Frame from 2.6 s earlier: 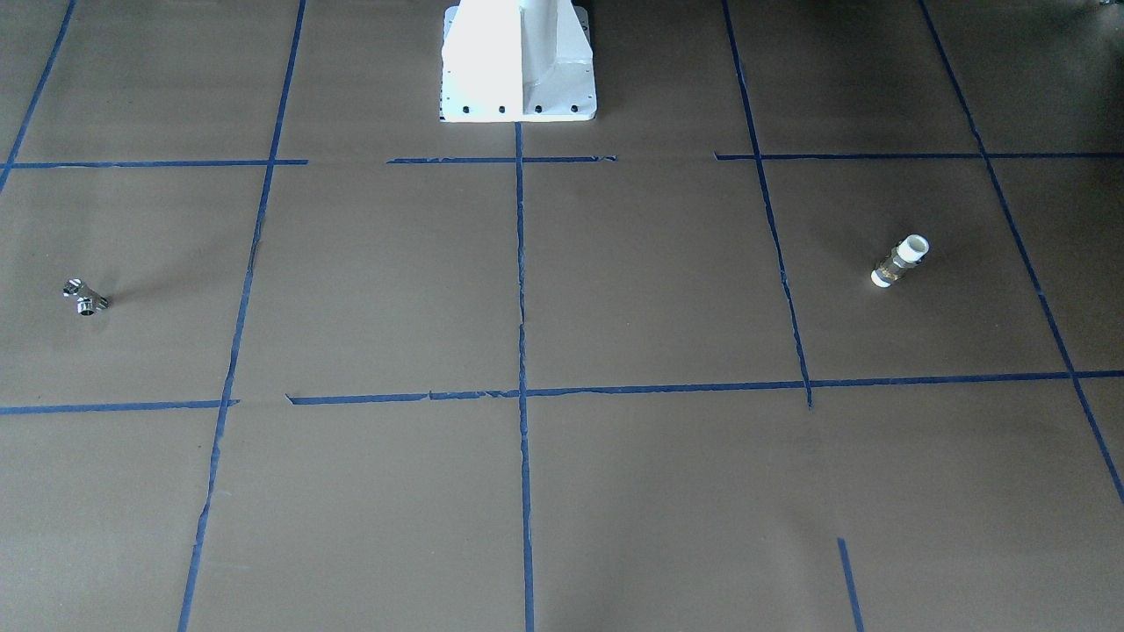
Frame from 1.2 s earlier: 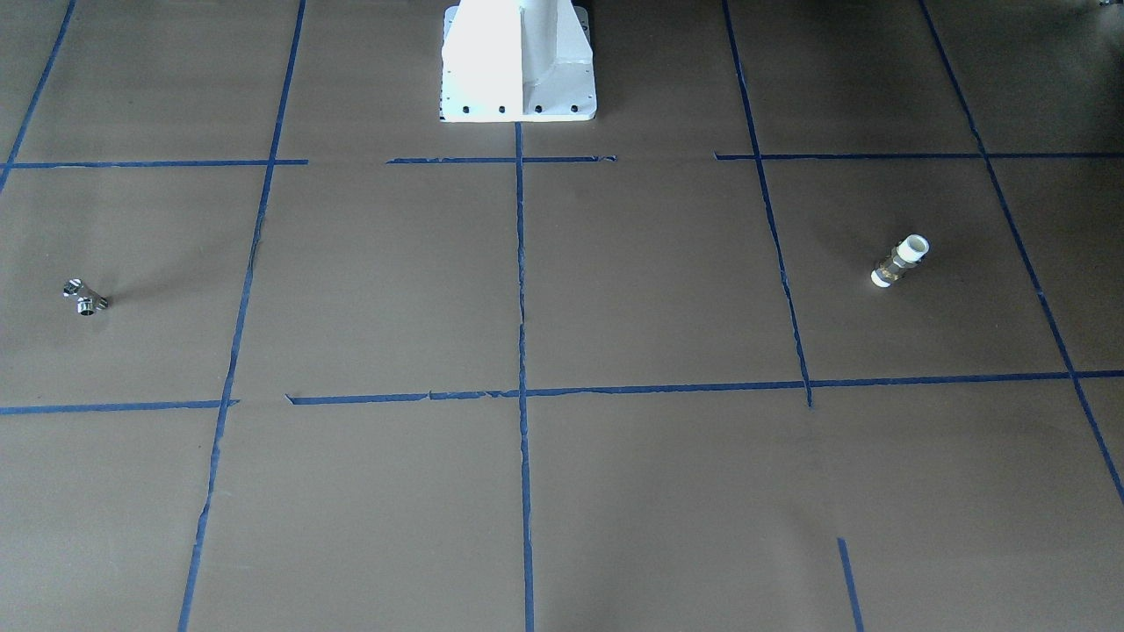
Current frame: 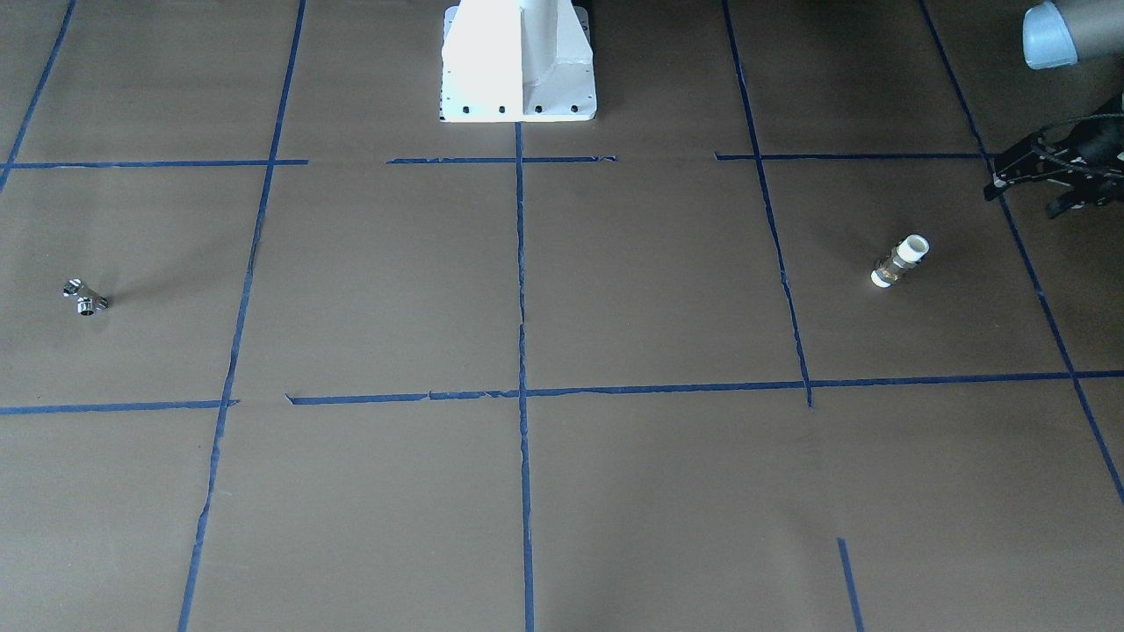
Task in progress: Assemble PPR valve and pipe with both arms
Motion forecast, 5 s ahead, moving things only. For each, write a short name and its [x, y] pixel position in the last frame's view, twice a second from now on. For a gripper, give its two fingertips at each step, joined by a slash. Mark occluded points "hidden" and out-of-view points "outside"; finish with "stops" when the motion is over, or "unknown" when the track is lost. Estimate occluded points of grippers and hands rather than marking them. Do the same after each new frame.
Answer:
white and brass pipe fitting: [899, 262] [899, 262] [899, 262] [899, 262] [898, 263] [896, 264] [894, 265] [777, 266] [640, 267] [520, 269] [518, 271]
robot's left gripper: [1047, 210]/[989, 194] [971, 232]/[912, 218] [936, 244]/[882, 231] [935, 248]/[885, 237] [931, 249]/[886, 239] [930, 255]/[891, 247] [918, 257]/[895, 252] [851, 274]/[828, 270] [637, 251]/[612, 249] [536, 258]/[510, 257] [531, 263]/[506, 263]

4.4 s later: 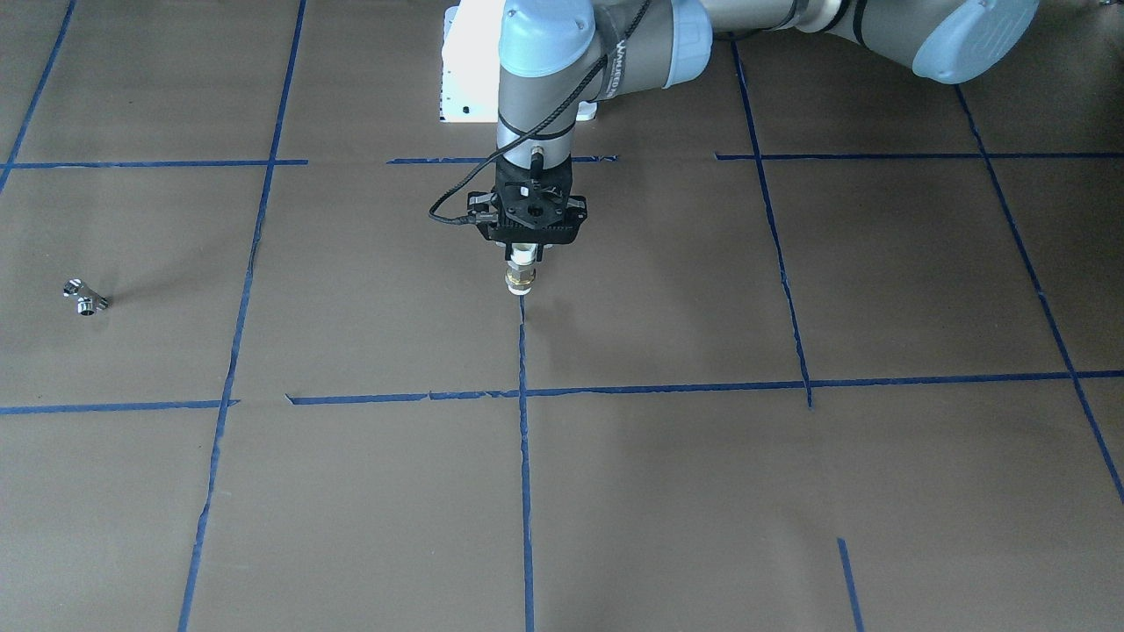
chrome valve: [84, 297] [84, 297] [84, 297] [84, 297] [84, 297] [84, 297] [84, 297] [84, 297] [84, 297] [155, 285] [242, 270]
robot's left gripper: [539, 256]/[514, 255] [530, 263]/[506, 263] [531, 262]/[507, 262] [531, 261]/[506, 261] [546, 254]/[491, 253] [567, 222]/[507, 216] [585, 210]/[524, 202] [591, 208]/[529, 200] [596, 206]/[534, 199] [606, 204]/[545, 196] [608, 200]/[547, 192]
robot's right gripper: outside outside outside outside outside outside [51, 238]/outside [91, 287]/[24, 309] [105, 293]/[45, 314] [100, 300]/[72, 310] [145, 288]/[126, 294]

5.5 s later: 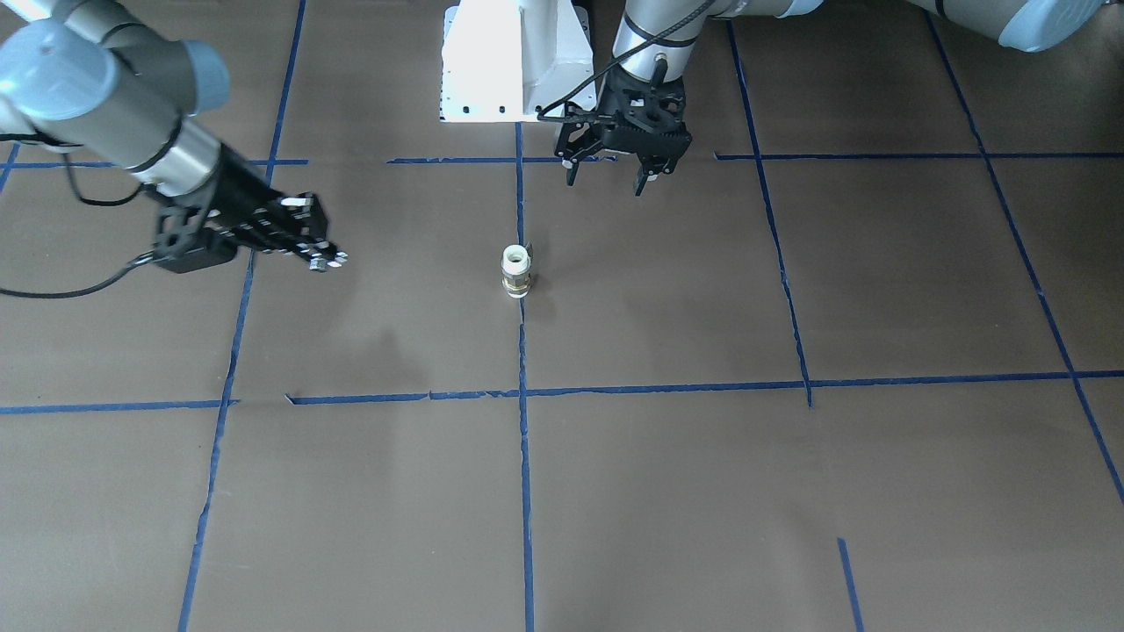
chrome valve: [323, 256] [433, 239] [511, 228] [512, 233] [513, 238] [513, 242] stops
robot's left gripper: [632, 193]/[572, 184] [679, 191]/[618, 185] [690, 189]/[628, 184] [687, 187]/[626, 183] [687, 187]/[626, 183] [685, 186]/[624, 182] [684, 186]/[622, 181] [684, 186]/[623, 182] [684, 186]/[623, 181] [685, 185]/[624, 181] [711, 184]/[650, 179]
robot's right gripper: [327, 257]/[309, 261] [487, 228]/[468, 227] [524, 226]/[505, 223] [526, 233]/[507, 228] [522, 239]/[504, 235] [522, 243]/[503, 238] [520, 248]/[501, 243] [519, 249]/[501, 244] [529, 250]/[492, 240] [531, 231]/[474, 220] [403, 193]/[341, 185]

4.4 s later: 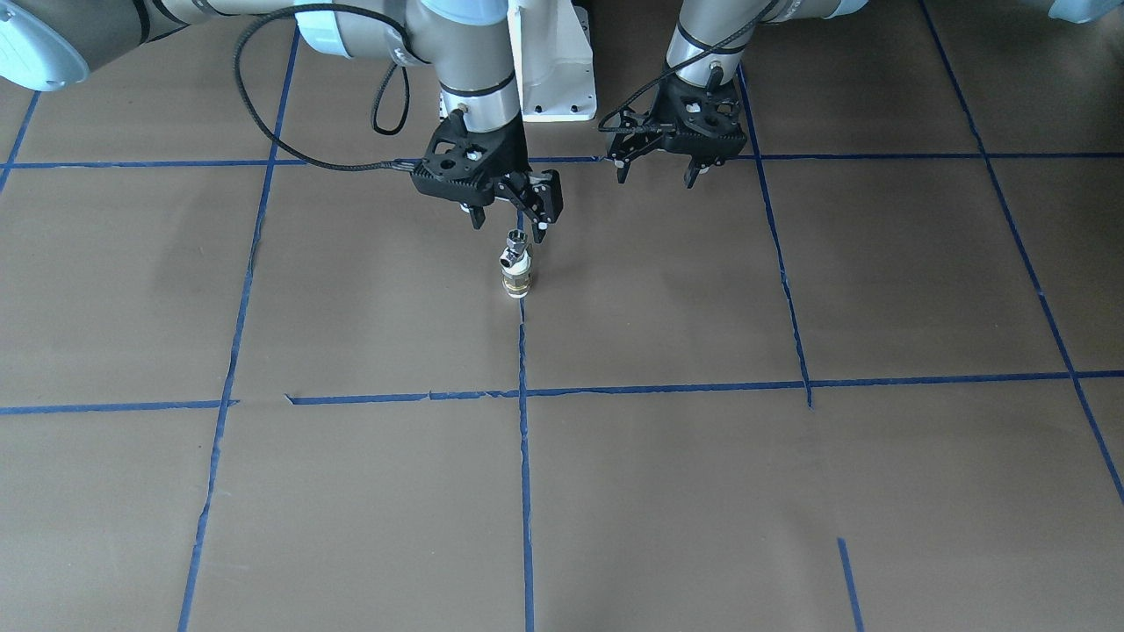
robot's left gripper: [685, 185]/[623, 181] [706, 185]/[645, 181] [777, 174]/[715, 166] [908, 163]/[842, 151] [1077, 139]/[1010, 123] outside/[1095, 134] stops
robot's right gripper: [535, 237]/[482, 225] [425, 194]/[363, 185] [220, 199]/[148, 196] outside outside outside outside outside outside outside outside

